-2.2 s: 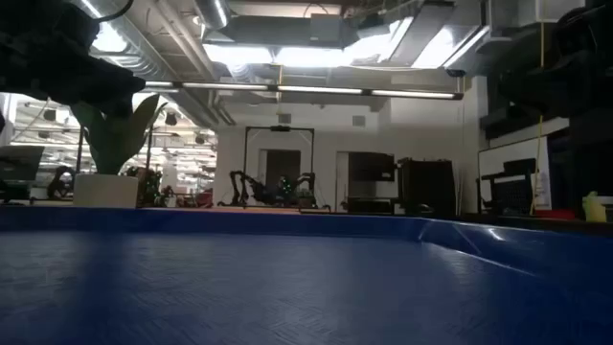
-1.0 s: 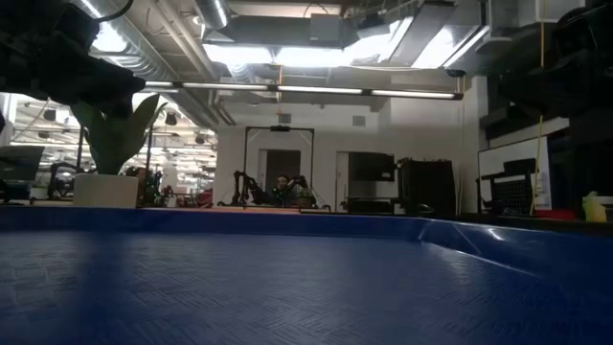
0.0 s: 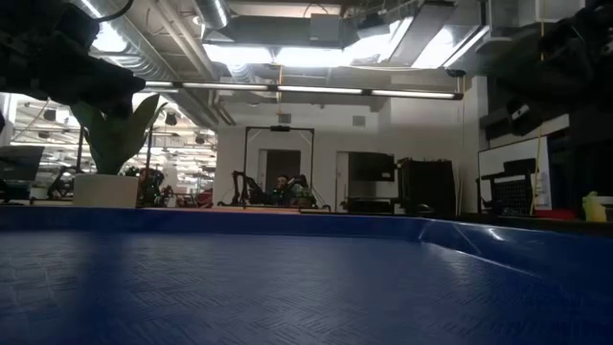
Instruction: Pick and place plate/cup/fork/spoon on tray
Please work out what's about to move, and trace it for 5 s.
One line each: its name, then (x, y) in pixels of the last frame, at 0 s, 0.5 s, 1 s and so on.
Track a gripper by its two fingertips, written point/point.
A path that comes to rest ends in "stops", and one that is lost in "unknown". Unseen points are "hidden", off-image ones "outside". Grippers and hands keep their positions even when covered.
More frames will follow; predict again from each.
robot's left gripper: (141, 81)/(130, 75) (141, 81)/(130, 75) (141, 81)/(130, 75) (141, 81)/(130, 75) (153, 9)/(149, 1) (209, 34)/(210, 31) (267, 101)/(268, 99) (253, 190)/(253, 191) (250, 196)/(250, 199) (240, 212)/(240, 217) (238, 211)/(237, 217)
robot's right gripper: (498, 80)/(493, 85) (509, 72)/(504, 79) (496, 63)/(492, 69) (489, 48)/(485, 51) (473, 62)/(474, 63) (479, 47)/(480, 49) (474, 59)/(475, 60) (469, 78)/(470, 79) (469, 78)/(470, 79) (467, 87)/(468, 88) (467, 89)/(468, 90)

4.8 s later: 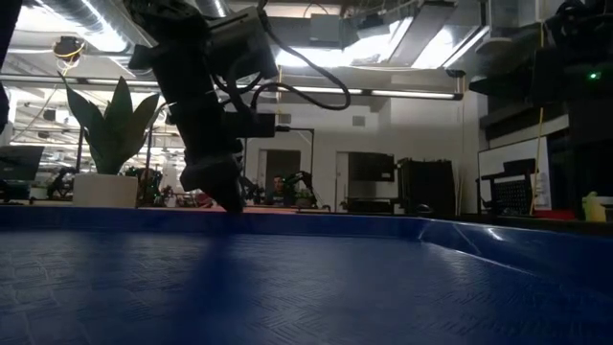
red plastic plate: (219, 211) (216, 210) (225, 201) (261, 151) (235, 102) (162, 95) (89, 121) (94, 114) (100, 213) (101, 236) (101, 236)
robot's left gripper: (239, 210)/(238, 215) (233, 219)/(233, 225) (237, 203)/(237, 204) (275, 105)/(275, 105) (212, 9)/(212, 9) outside outside outside outside outside (304, 99)/(310, 93)
robot's right gripper: (467, 89)/(468, 90) (467, 90)/(467, 90) (467, 90)/(467, 91) (466, 94)/(467, 95) (466, 93)/(467, 95) (482, 102)/(479, 107) (498, 90)/(493, 96) (499, 99)/(494, 104) stops

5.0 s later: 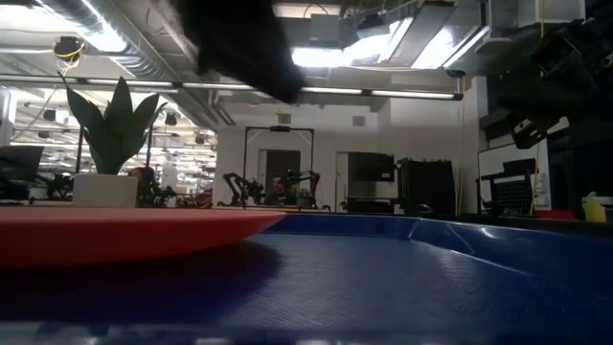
red plastic plate: (101, 236) (101, 236) (101, 236) (69, 230) (62, 232) (62, 232) (62, 232) (62, 232) (62, 232) (62, 232) (69, 234)
robot's left gripper: (304, 99)/(310, 93) (339, 160)/(344, 156) (287, 208)/(289, 209) (258, 217)/(261, 215) (294, 124)/(295, 118) (66, 117)/(63, 122) (19, 163)/(19, 163) (19, 196)/(19, 196) (20, 200)/(20, 200) (12, 200)/(12, 200) (4, 220)/(4, 220)

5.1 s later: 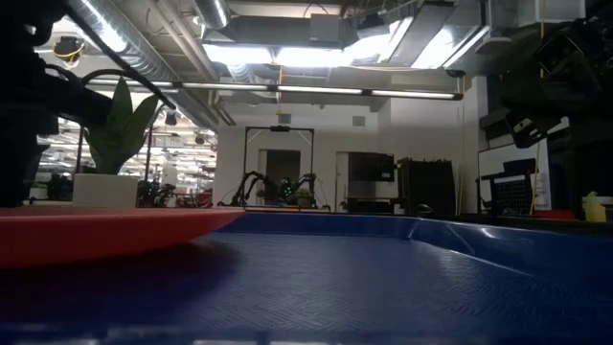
robot's left gripper: (7, 222)/(7, 222) (12, 205)/(12, 205) (148, 61)/(148, 61) (149, 88)/(149, 88) (183, 96)/(183, 96) (202, 97)/(202, 97) (204, 99)/(204, 99) (206, 101)/(206, 101) stops
robot's right gripper: (502, 99)/(497, 104) (502, 99)/(497, 104) (492, 101)/(488, 105) (493, 101)/(489, 105) (494, 101)/(489, 106) (490, 45)/(486, 50) outside outside outside outside outside

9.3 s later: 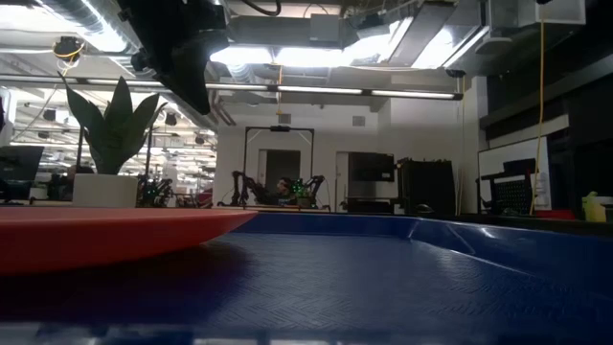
robot's right gripper: outside outside outside outside outside outside outside/(611, 3) outside outside outside outside

